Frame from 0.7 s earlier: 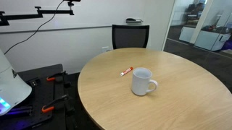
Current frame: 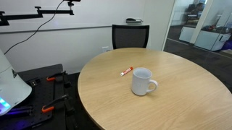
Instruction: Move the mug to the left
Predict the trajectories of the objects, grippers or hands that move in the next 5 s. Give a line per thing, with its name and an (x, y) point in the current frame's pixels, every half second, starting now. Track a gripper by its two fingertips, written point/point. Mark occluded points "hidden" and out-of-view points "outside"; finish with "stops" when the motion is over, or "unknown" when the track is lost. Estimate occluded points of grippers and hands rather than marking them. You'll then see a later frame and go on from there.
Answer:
gripper: outside outside outside (131, 3)/(136, 1) (135, 23)/(142, 19) (143, 40)/(150, 34) (143, 55)/(151, 48) (142, 62)/(150, 55) (142, 64)/(149, 58) (143, 71)/(150, 64) (144, 77)/(151, 70)

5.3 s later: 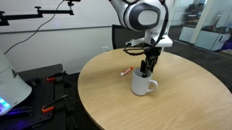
white mug: (143, 82) (145, 82) (148, 81) (149, 76) (151, 72) (151, 70) (150, 68) stops
gripper: (145, 78)/(151, 72) (147, 78)/(150, 76) (150, 76)/(150, 75) (152, 72)/(153, 72) (152, 67)/(152, 67) (150, 63)/(150, 62) (150, 62)/(150, 61) (151, 58)/(151, 56) (148, 53)/(148, 49) (142, 44)/(141, 42) (132, 37)/(129, 36)

